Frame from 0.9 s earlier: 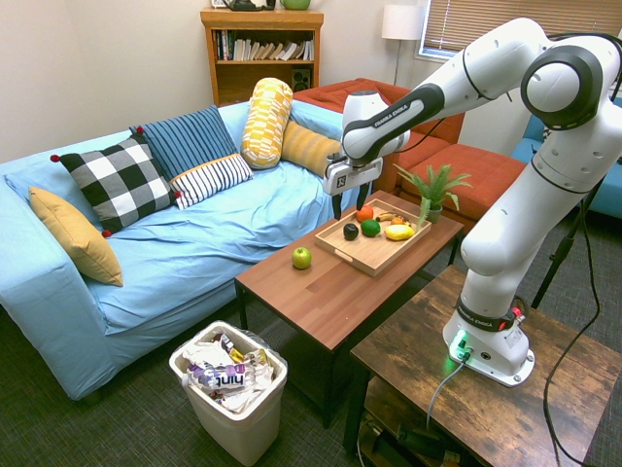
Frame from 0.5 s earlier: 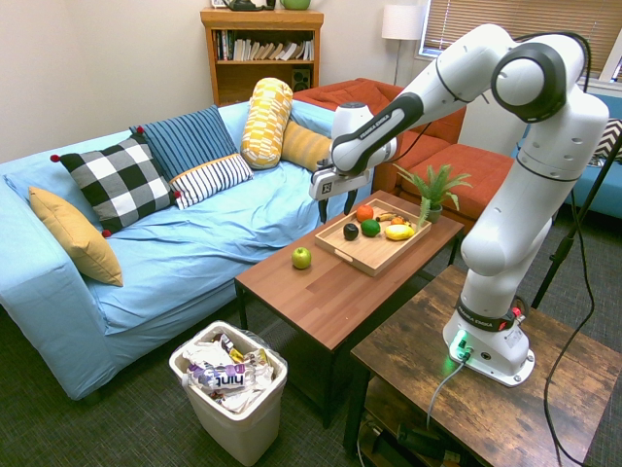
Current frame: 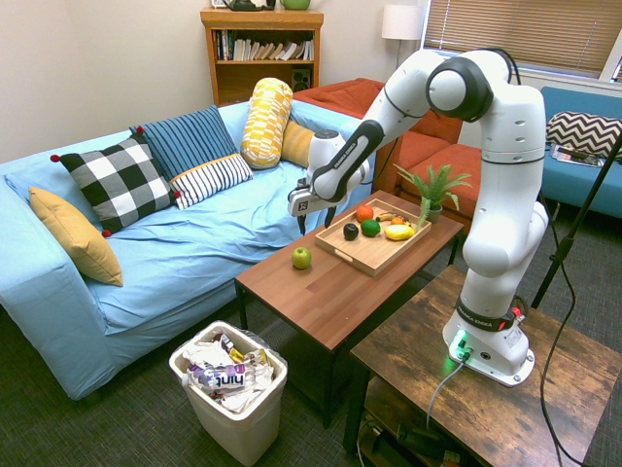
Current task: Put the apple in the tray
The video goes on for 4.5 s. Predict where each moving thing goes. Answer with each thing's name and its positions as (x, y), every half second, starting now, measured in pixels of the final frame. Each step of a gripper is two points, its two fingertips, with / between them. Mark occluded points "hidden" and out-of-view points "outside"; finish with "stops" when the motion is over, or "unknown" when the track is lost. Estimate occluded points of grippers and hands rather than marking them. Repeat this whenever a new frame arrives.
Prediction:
green apple: (301, 258) (301, 258) (301, 258) (301, 258) (301, 256) (308, 237) (348, 212) (372, 228) (373, 240) (371, 243)
robot gripper: (303, 234)/(327, 227) (292, 244)/(316, 237) (289, 254)/(312, 247) (291, 260)/(312, 253) (291, 260)/(311, 253) (298, 241)/(317, 234) (338, 215)/(358, 209) (362, 230)/(382, 224) (364, 243)/(383, 237) (362, 246)/(381, 240)

